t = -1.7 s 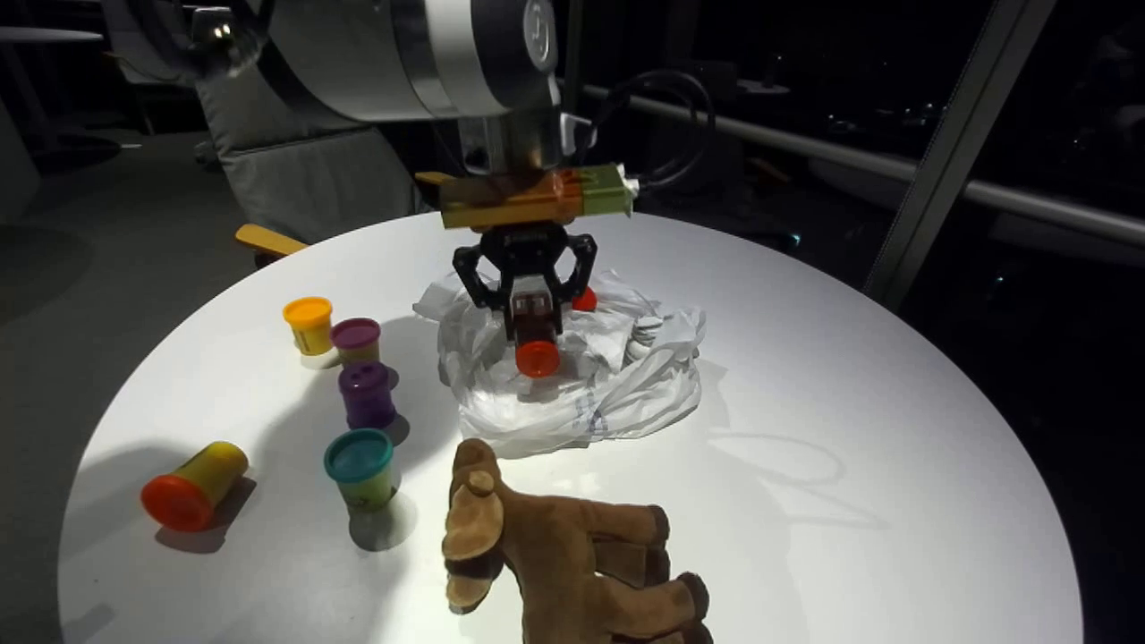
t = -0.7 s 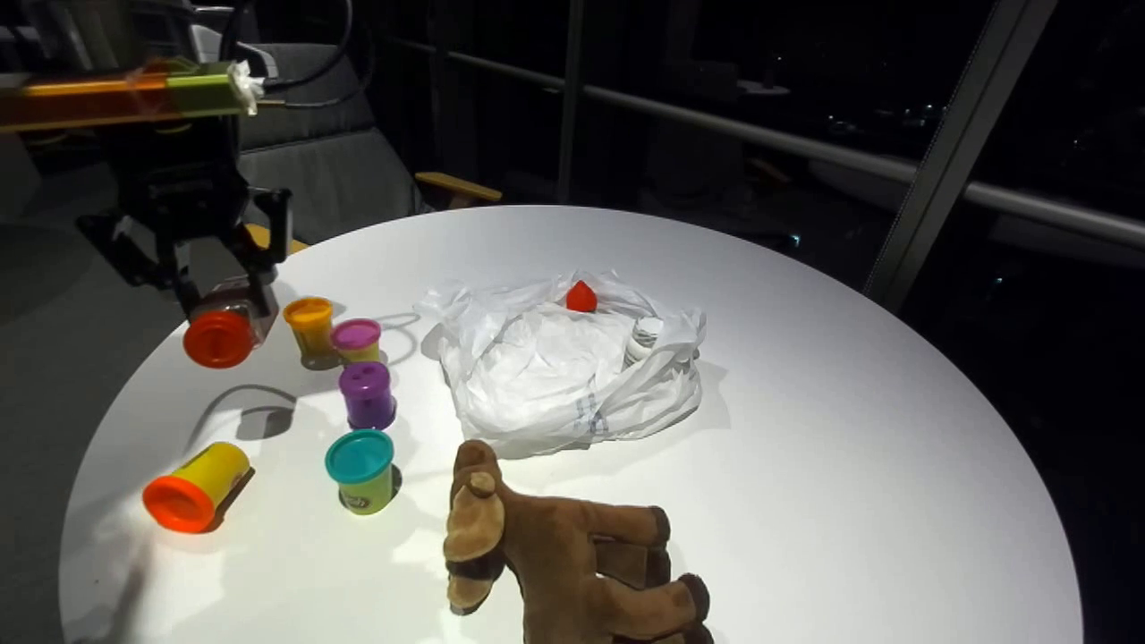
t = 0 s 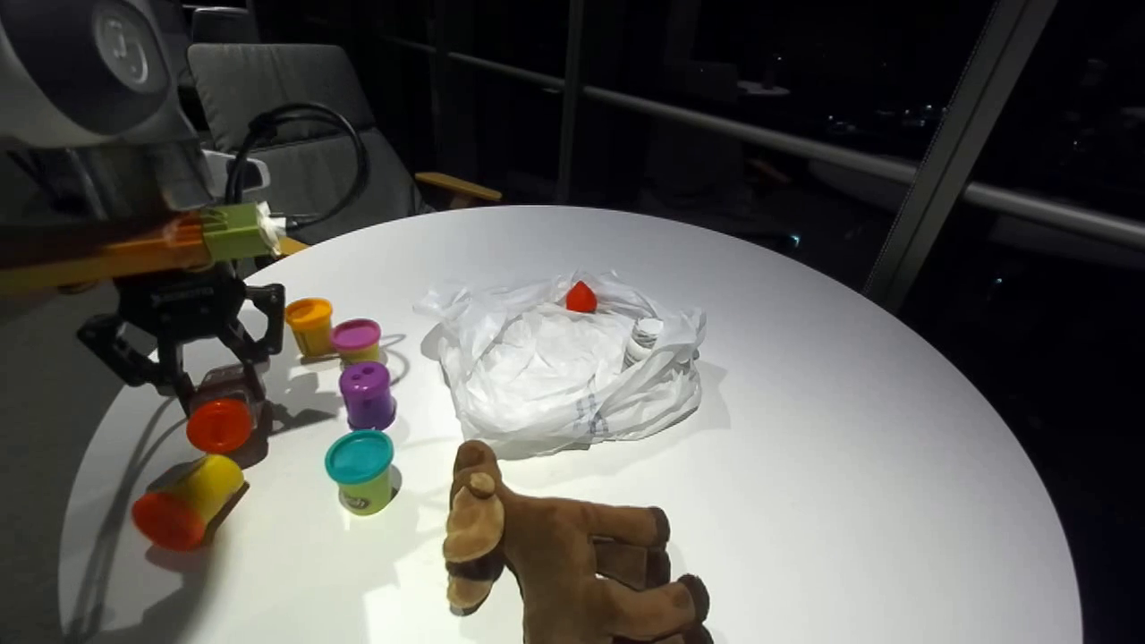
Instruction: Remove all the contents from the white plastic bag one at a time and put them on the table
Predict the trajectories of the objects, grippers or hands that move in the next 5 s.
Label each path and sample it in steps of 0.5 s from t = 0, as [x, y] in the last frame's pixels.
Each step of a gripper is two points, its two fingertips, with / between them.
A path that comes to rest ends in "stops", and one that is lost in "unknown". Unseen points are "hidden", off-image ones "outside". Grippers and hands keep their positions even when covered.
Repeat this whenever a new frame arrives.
spice jar with red lid: [227, 410] [251, 406] [265, 404] stops
yellow tub with orange-red lid: [188, 503] [178, 515] [169, 521] stops
red toy strawberry: [581, 299] [581, 299] [581, 299] [581, 299] [581, 299] [581, 299] [581, 299] [581, 299] [569, 276] [534, 233] [542, 297]
gripper: [256, 394]/[200, 410] [282, 393]/[227, 412] [361, 308]/[269, 340] [547, 255]/[462, 277] [601, 297]/[526, 304] [607, 295]/[541, 294] [602, 296]/[550, 293] [597, 298]/[568, 296] [589, 281]/[559, 279] [546, 221]/[512, 223] [559, 264]/[517, 264]

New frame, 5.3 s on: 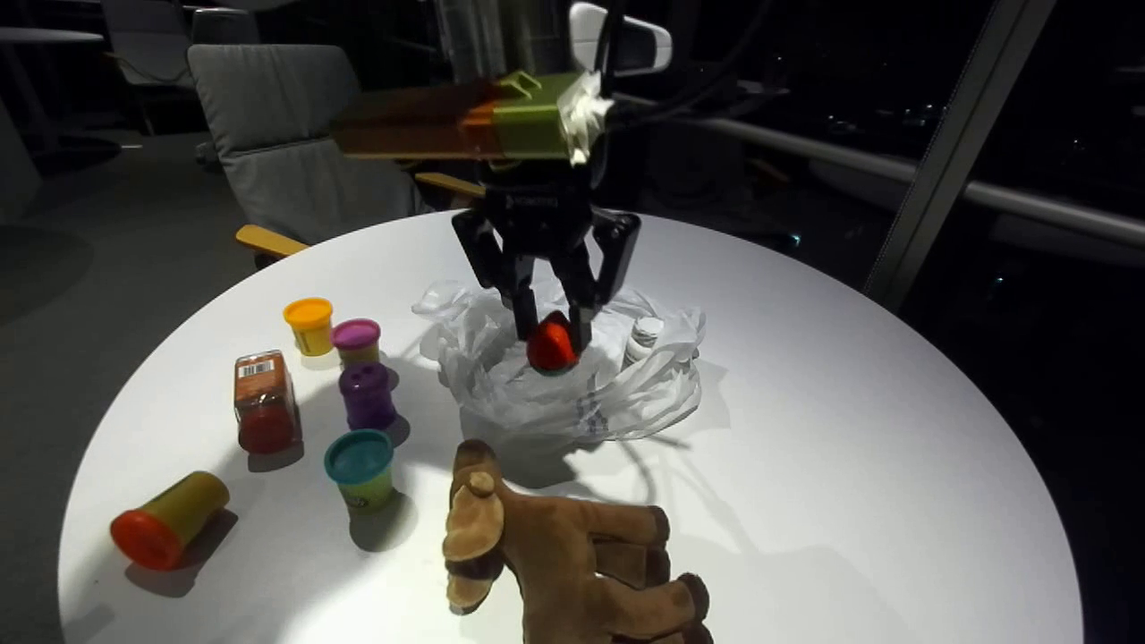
red toy strawberry: [553, 345] [647, 454] [674, 480] [691, 504] [686, 503] [688, 501] stops
small white bottle: [642, 343] hidden hidden hidden [642, 344] [641, 346] [641, 349] [638, 349] [632, 346] [630, 320] [636, 251]
white plastic bag: [564, 363] [564, 363] [564, 363] [564, 363] [564, 363] [564, 364] [564, 365] [561, 363] [555, 359] [549, 355] [543, 350]
gripper: [582, 344]/[534, 336] [681, 462]/[630, 445] [700, 480]/[651, 463] [721, 358]/[628, 346] [610, 292]/[530, 282] [631, 333]/[559, 311] [625, 348]/[563, 320] [663, 350]/[608, 318] [668, 349]/[627, 324] [646, 343]/[619, 326] [612, 258]/[584, 245]

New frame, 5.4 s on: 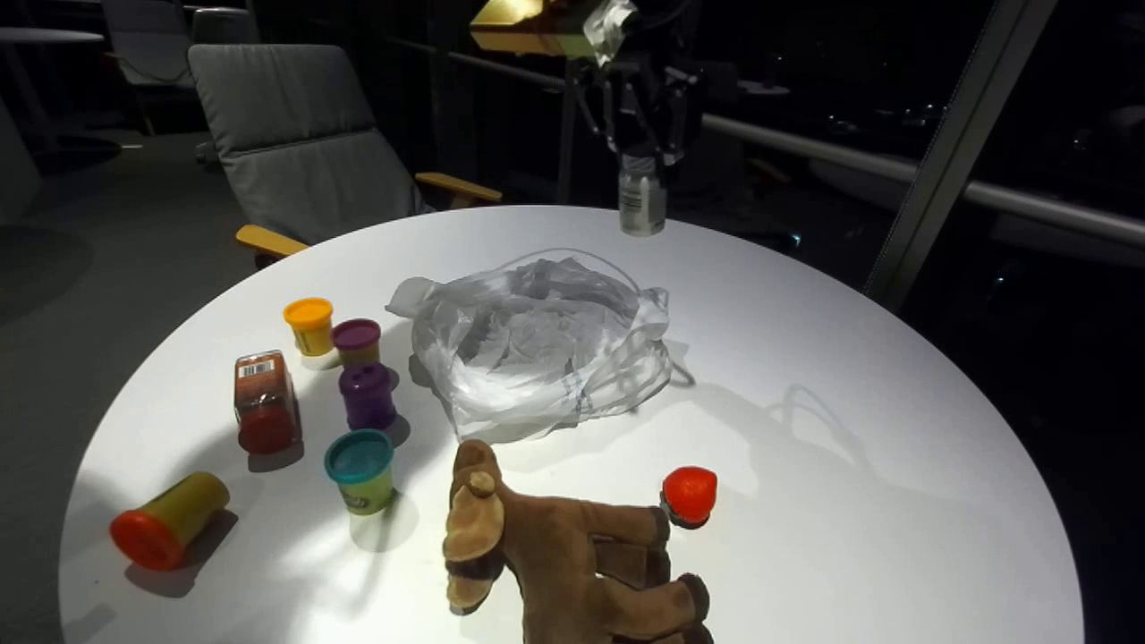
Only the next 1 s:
small white bottle: [641, 195] [674, 300] [707, 404]
gripper: [672, 183]/[636, 174] [741, 285]/[700, 269] [739, 402]/[702, 375]

